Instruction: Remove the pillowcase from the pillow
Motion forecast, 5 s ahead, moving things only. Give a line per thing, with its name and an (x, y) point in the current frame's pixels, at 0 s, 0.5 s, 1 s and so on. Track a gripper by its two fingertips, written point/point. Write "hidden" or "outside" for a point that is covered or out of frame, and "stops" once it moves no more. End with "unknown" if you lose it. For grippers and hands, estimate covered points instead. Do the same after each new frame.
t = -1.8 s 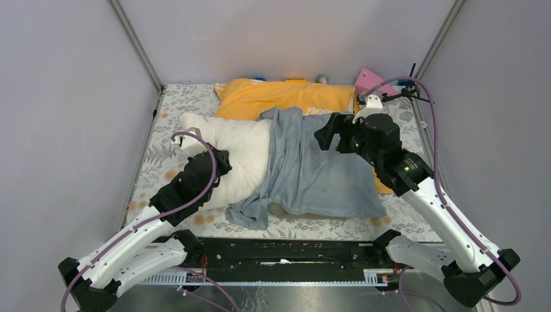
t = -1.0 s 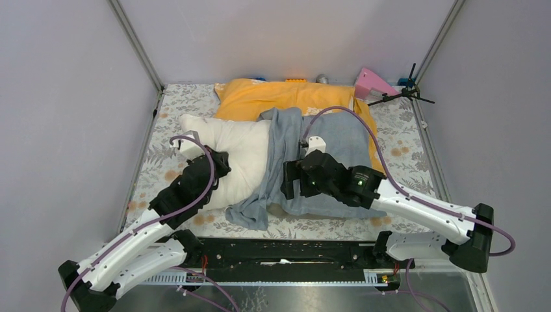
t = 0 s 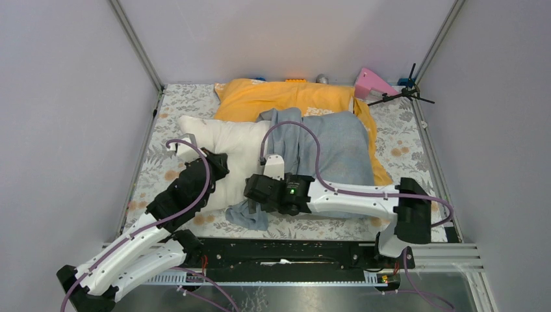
grey-blue pillowcase: (313, 169) (313, 160) (310, 161) (310, 161) (310, 161) (313, 161) (319, 158) (320, 158) (320, 163) (320, 166) (316, 167)
robot's left gripper: (224, 155)/(224, 154) (226, 157)/(227, 157) (220, 156)/(220, 156) (219, 156)/(220, 155) (220, 155)/(220, 155) (220, 156)/(221, 156) (222, 157)/(222, 157) (226, 146)/(227, 146) (213, 126)/(237, 119) (276, 159)/(302, 170) (282, 166)/(282, 167)
robot's right gripper: (254, 203)/(280, 199) (304, 180)/(313, 181) (344, 166)/(355, 169) (303, 178)/(324, 175) (259, 191)/(285, 184) (289, 177)/(314, 177) (329, 169)/(349, 173) (340, 163)/(342, 163) (321, 171)/(323, 170) (322, 175)/(323, 175) (315, 172)/(333, 169)

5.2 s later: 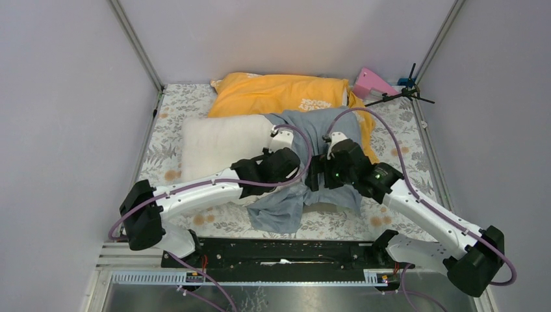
white pillow: (264, 159) (264, 159) (255, 155) (254, 160) (225, 167) (201, 173) (200, 174) (200, 174) (199, 175) (202, 176) (204, 177)
grey-blue pillowcase: (312, 167) (310, 167) (304, 147) (308, 147) (279, 156) (256, 167) (255, 170) (254, 170) (258, 164) (269, 163) (274, 168)
robot's left gripper: (278, 165)/(278, 165) (276, 163)/(277, 163) (257, 155)/(257, 155) (255, 154)/(255, 154) (235, 152)/(235, 152) (215, 160)/(216, 160) (219, 160)/(219, 160) (220, 159)/(220, 159) (218, 159)/(218, 159) (211, 158)/(211, 158) (210, 159)/(210, 159)
robot's right gripper: (306, 182)/(329, 176) (307, 189)/(315, 187) (323, 168)/(324, 168) (337, 157)/(338, 157) (371, 154)/(372, 154) (353, 159)/(365, 161) (302, 192)/(320, 181) (285, 199)/(300, 187) (306, 177)/(306, 177) (372, 154)/(372, 154) (368, 154)/(368, 154)

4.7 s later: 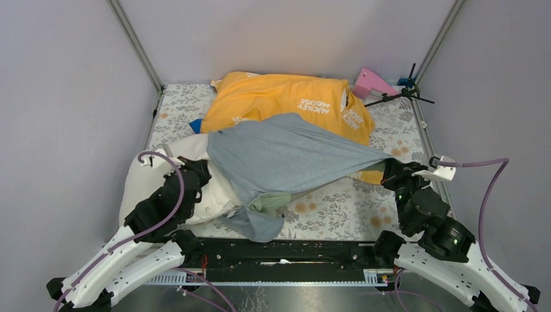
white pillow: (204, 177) (203, 177) (203, 177) (203, 177) (203, 177) (216, 179) (224, 182) (214, 185) (200, 179) (203, 173) (208, 162)
grey-blue pillowcase: (276, 164) (271, 172) (275, 173) (275, 173) (277, 173) (281, 169) (287, 161) (310, 179) (310, 185) (308, 186) (298, 189)
robot's left gripper: (203, 160)/(203, 160) (220, 159)/(220, 159) (221, 158)/(222, 158) (222, 158)/(222, 158) (222, 158)/(222, 158) (225, 157)/(226, 157) (214, 160)/(214, 160) (185, 163)/(185, 163) (207, 162)/(207, 162) (191, 156)/(191, 156) (185, 144)/(185, 144)
robot's right gripper: (389, 155)/(389, 155) (307, 171)/(331, 161) (278, 208)/(293, 187) (279, 207)/(292, 183) (276, 194)/(277, 192) (312, 166)/(312, 166) (333, 157)/(333, 157) (378, 153)/(378, 153) (308, 172)/(334, 162) (308, 173)/(334, 165) (310, 177)/(330, 175)

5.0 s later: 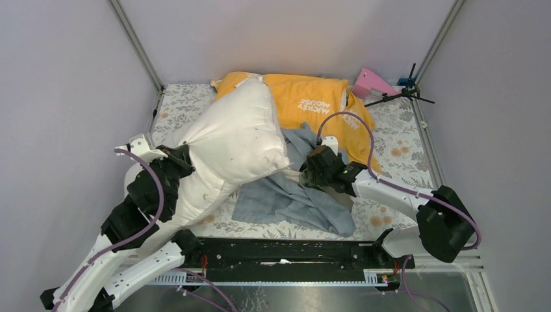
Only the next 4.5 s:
white pillow: (208, 161) (211, 162) (202, 151) (182, 138) (193, 140) (192, 140) (187, 140) stops
grey-blue pillowcase: (297, 190) (313, 158) (404, 105) (399, 136) (389, 160) (389, 156) stops
robot's left gripper: (185, 144)/(186, 144) (200, 137)/(200, 137) (183, 117)/(184, 117) (168, 111)/(168, 111) (194, 102)/(220, 94) (212, 135)/(237, 130) (195, 138)/(220, 132) (194, 134)/(217, 130) stops
robot's right gripper: (311, 177)/(329, 175) (352, 104)/(352, 104) (472, 23)/(472, 23) (399, 78)/(415, 89) (370, 86)/(392, 97) (360, 131)/(381, 138) (362, 154)/(385, 157) (360, 152)/(382, 154) stops

